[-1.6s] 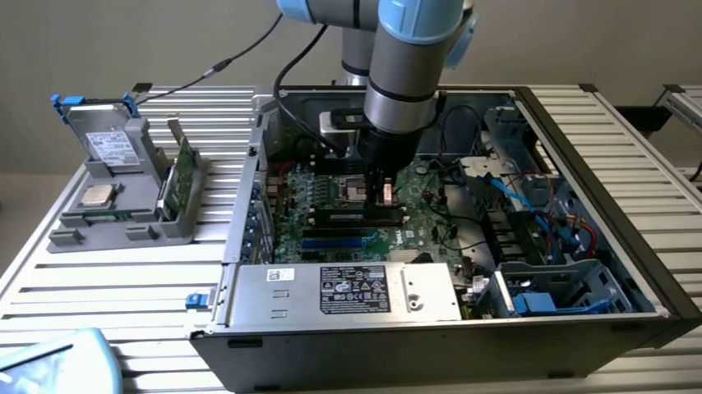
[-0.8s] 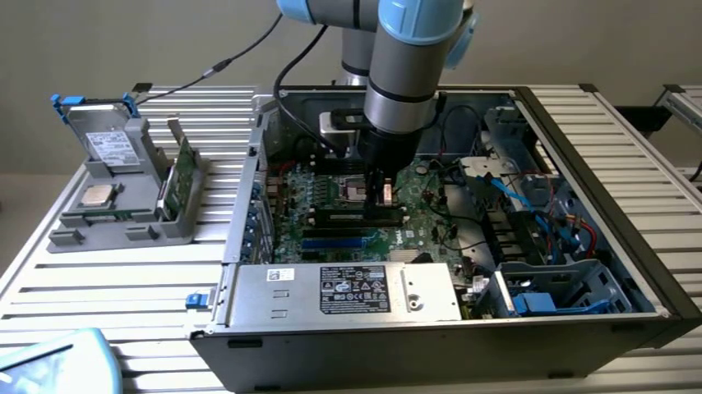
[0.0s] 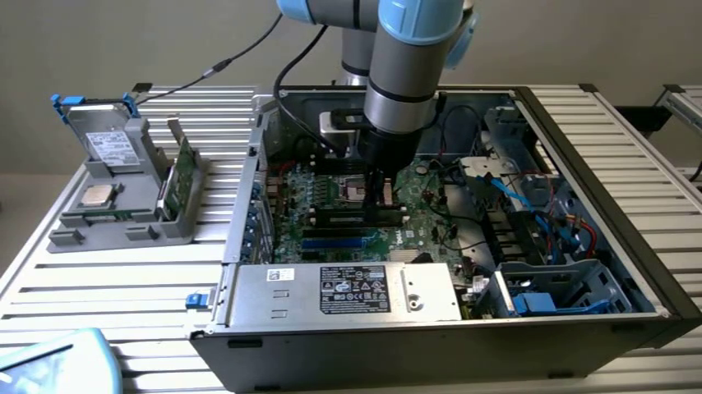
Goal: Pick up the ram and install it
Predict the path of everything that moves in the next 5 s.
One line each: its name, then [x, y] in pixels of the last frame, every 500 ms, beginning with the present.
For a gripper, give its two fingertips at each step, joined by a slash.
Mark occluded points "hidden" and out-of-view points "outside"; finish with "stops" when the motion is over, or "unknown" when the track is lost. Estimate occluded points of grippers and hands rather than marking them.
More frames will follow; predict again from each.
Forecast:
gripper: [369, 211]/[371, 220] [369, 206]/[372, 224] [368, 200]/[372, 221] [364, 198]/[368, 219] [362, 198]/[365, 217] [362, 204]/[363, 212] [363, 208]/[363, 208] stops

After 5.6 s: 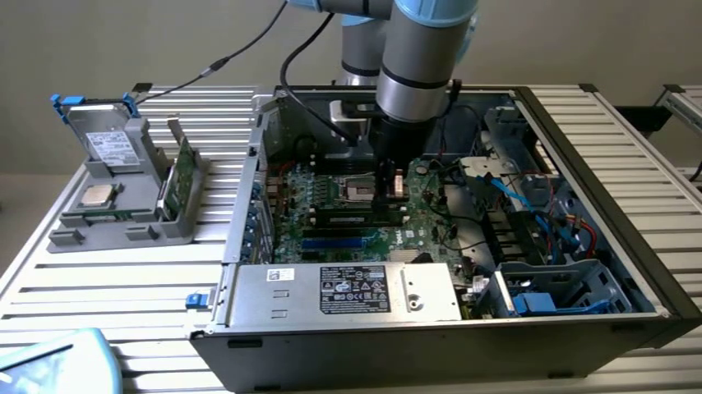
gripper: [380, 208]/[380, 209] [384, 208]/[384, 209] [384, 210]/[384, 210] [384, 211]/[384, 211] [383, 212]/[383, 213] [383, 213]/[383, 214] [383, 213]/[383, 214] [382, 210]/[382, 210] [376, 209]/[376, 210] [369, 209]/[369, 209] [362, 208]/[362, 209]

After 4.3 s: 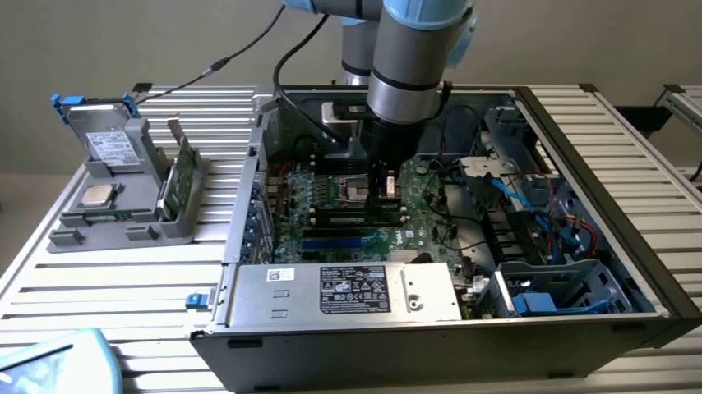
gripper: [372, 209]/[372, 210] [365, 209]/[365, 209] [358, 208]/[358, 208] [355, 209]/[355, 209] [355, 211]/[355, 211] [355, 213]/[355, 213] [356, 205]/[356, 206] [360, 203]/[360, 203] stops

